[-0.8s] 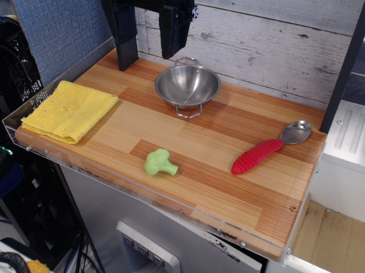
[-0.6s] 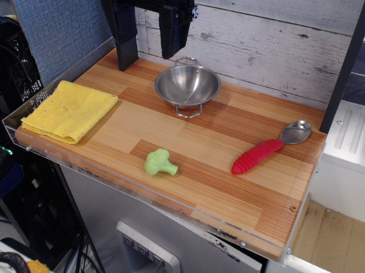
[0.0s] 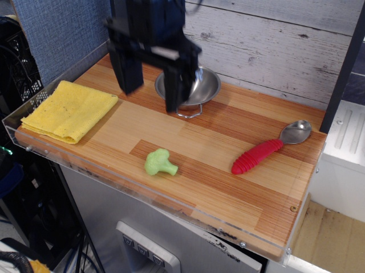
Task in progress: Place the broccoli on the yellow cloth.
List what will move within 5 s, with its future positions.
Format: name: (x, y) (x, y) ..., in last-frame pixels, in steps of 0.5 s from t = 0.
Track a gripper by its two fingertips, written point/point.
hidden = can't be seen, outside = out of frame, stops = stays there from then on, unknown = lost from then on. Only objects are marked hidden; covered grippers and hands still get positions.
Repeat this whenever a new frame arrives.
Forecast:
green toy broccoli: (160, 163) (160, 163) (160, 163) (160, 163) (160, 163) (157, 154) (132, 111) (107, 68) (61, 49) (52, 62) (70, 92)
black robot gripper: (131, 92)/(174, 110) (137, 144)/(177, 168) (132, 153)/(171, 173) (130, 162)/(167, 180) (135, 174)/(170, 190) (136, 169)/(157, 178) (108, 130)/(131, 137) (80, 90)/(105, 95) (37, 70)/(60, 74) (30, 80)/(51, 84) (51, 107)/(70, 111)

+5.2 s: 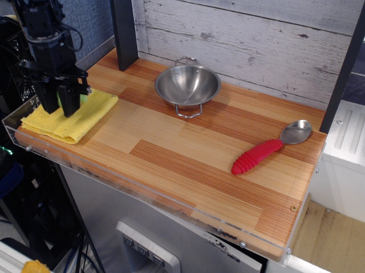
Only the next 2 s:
green toy broccoli: (71, 97) (76, 103) stops
black robot gripper: (51, 112)/(70, 115) (45, 116)/(75, 123) (45, 86)/(83, 96) (67, 77)/(104, 87) (89, 67)/(126, 79)

